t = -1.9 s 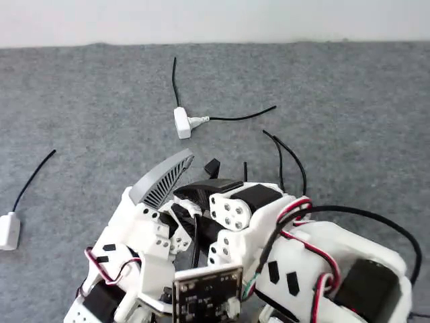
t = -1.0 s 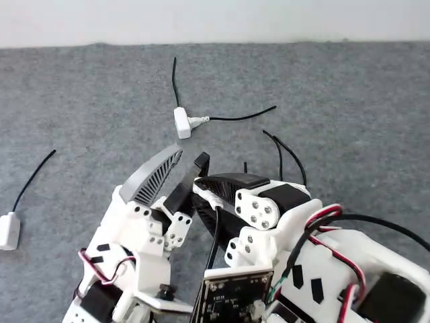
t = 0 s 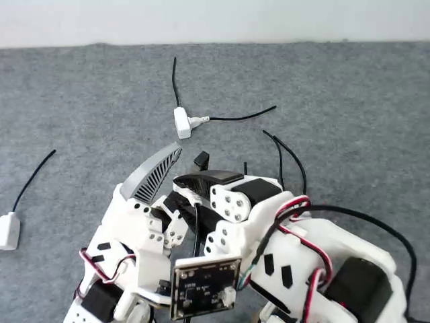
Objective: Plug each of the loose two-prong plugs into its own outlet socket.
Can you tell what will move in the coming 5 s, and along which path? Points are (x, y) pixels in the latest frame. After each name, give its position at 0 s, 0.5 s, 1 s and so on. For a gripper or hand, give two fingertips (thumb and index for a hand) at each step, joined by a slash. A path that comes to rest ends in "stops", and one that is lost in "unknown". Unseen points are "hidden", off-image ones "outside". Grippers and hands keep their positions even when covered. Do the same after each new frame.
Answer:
white two-prong plug: (186, 192) (189, 197) (200, 196) (206, 200) (212, 205) (214, 207) hidden hidden hidden hidden hidden
left gripper: (179, 146)/(206, 153) (177, 143)/(203, 151) (174, 141)/(200, 149) (171, 141)/(198, 148) (161, 139)/(188, 145) (130, 138)/(155, 143) (109, 152)/(133, 154) (107, 150)/(131, 151) stops
right gripper: (174, 180)/(170, 194) (177, 184)/(172, 196) (189, 184)/(186, 199) (197, 189)/(194, 203) (203, 193)/(200, 206) (217, 204)/(213, 217) (247, 234)/(242, 244) (260, 239)/(255, 248) (265, 238)/(260, 249) (262, 239)/(259, 249) (260, 239)/(257, 250)

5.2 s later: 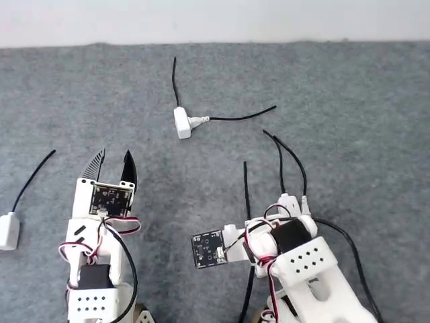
white two-prong plug: hidden hidden hidden hidden hidden hidden hidden hidden (241, 217) (243, 210) (245, 206)
right gripper: (259, 239)/(257, 250) (250, 238)/(247, 250) (248, 237)/(245, 249) (250, 236)/(248, 248) (253, 236)/(250, 248) (256, 236)/(253, 247) (253, 231)/(249, 242) (247, 221)/(242, 231) (246, 211)/(239, 222) (248, 204)/(240, 214) (249, 200)/(241, 210)

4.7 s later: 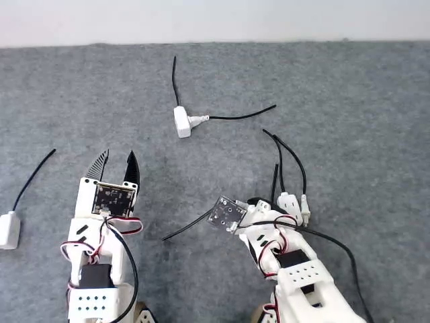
white two-prong plug: (245, 206) (245, 205) (239, 182) (215, 157) (203, 149) (190, 142) (173, 144) (152, 151) (130, 158) (145, 175) (164, 165)
left gripper: (108, 149)/(132, 150) (108, 149)/(132, 150) (108, 149)/(132, 150) (110, 149)/(134, 150) (118, 146)/(143, 147) (126, 143)/(153, 145) (135, 146)/(159, 149) (144, 154)/(163, 157) (153, 161)/(167, 166) (153, 154)/(178, 179) (156, 161)/(193, 172)
right gripper: (249, 201)/(241, 211) (249, 200)/(241, 210) (241, 173)/(234, 183) (217, 145)/(210, 159) (202, 136)/(194, 152) (187, 126)/(177, 145) (167, 126)/(157, 147) (143, 133)/(135, 154) (120, 141)/(113, 162) (137, 160)/(129, 178) (157, 149)/(148, 167)

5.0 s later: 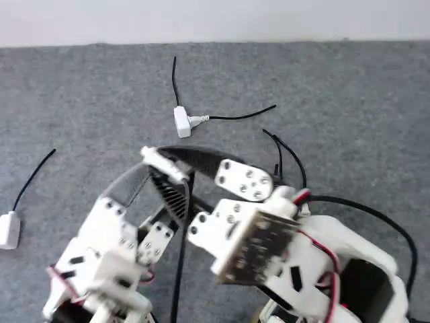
white two-prong plug: (164, 165) (192, 139) (237, 113) (244, 115) (251, 117) (253, 117) (258, 118) (266, 128) (262, 137) (256, 138) (253, 135)
white outlet socket: hidden (274, 260) (274, 260) (274, 260) (274, 260) (274, 260) (275, 259) (244, 222) (223, 198) stops
left gripper: (156, 161)/(193, 172) (140, 147)/(166, 153) (132, 145)/(157, 151) (135, 183)/(159, 190) (137, 220)/(161, 229) (138, 227)/(161, 237) stops
right gripper: (157, 149)/(148, 167) (189, 124)/(179, 139) (242, 101)/(228, 113) (247, 102)/(234, 114) (253, 103)/(239, 115) (254, 104)/(241, 115) (259, 103)/(245, 115) (268, 113)/(253, 124) (264, 123)/(250, 133) (257, 124)/(244, 135) (255, 122)/(241, 132)
human hand: outside outside outside outside outside (253, 286)/(214, 259) (278, 279)/(258, 253) (258, 236)/(246, 216) (216, 241)/(212, 212) outside outside

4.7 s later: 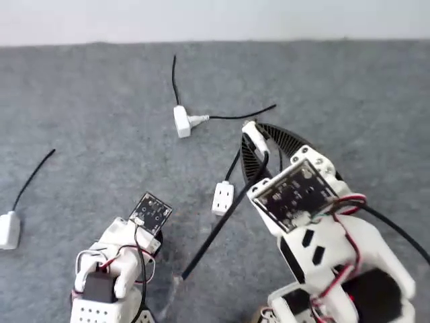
white two-prong plug: (255, 137) (251, 135) (243, 145) hidden hidden hidden hidden hidden hidden hidden hidden
left gripper: (138, 226)/(161, 236) (137, 223)/(161, 232) (123, 174)/(148, 178) (123, 159)/(149, 164) (128, 147)/(157, 149) (127, 151)/(156, 154) (134, 159)/(159, 162) (142, 162)/(168, 166) stops
right gripper: (257, 123)/(243, 134) (253, 120)/(240, 131) (249, 136)/(232, 143) (253, 148)/(239, 152) (247, 151)/(234, 153) (239, 163)/(226, 165) (236, 164)/(225, 170) (230, 171)/(221, 180) (221, 180)/(213, 190) (221, 185)/(215, 195) (220, 176)/(213, 186)

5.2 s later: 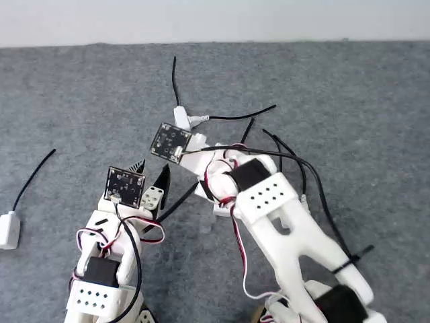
white two-prong plug: hidden hidden hidden hidden hidden hidden (206, 177) (213, 172) stops
left gripper: (145, 159)/(168, 164) (154, 160)/(177, 167) (158, 159)/(182, 167) (162, 158)/(187, 168) (163, 159)/(188, 169) (163, 161)/(188, 170) (162, 163)/(186, 171) (157, 165)/(181, 170) (149, 158)/(174, 162) (144, 152)/(169, 155) (144, 152)/(169, 155)
right gripper: (218, 169)/(211, 179) (201, 146)/(192, 157) (198, 159)/(189, 171) (196, 173)/(187, 185) (204, 185)/(190, 197) (214, 196)/(196, 208) (224, 204)/(201, 216) (232, 197)/(204, 211) (235, 177)/(207, 194) (236, 162)/(208, 182) (235, 161)/(207, 180)

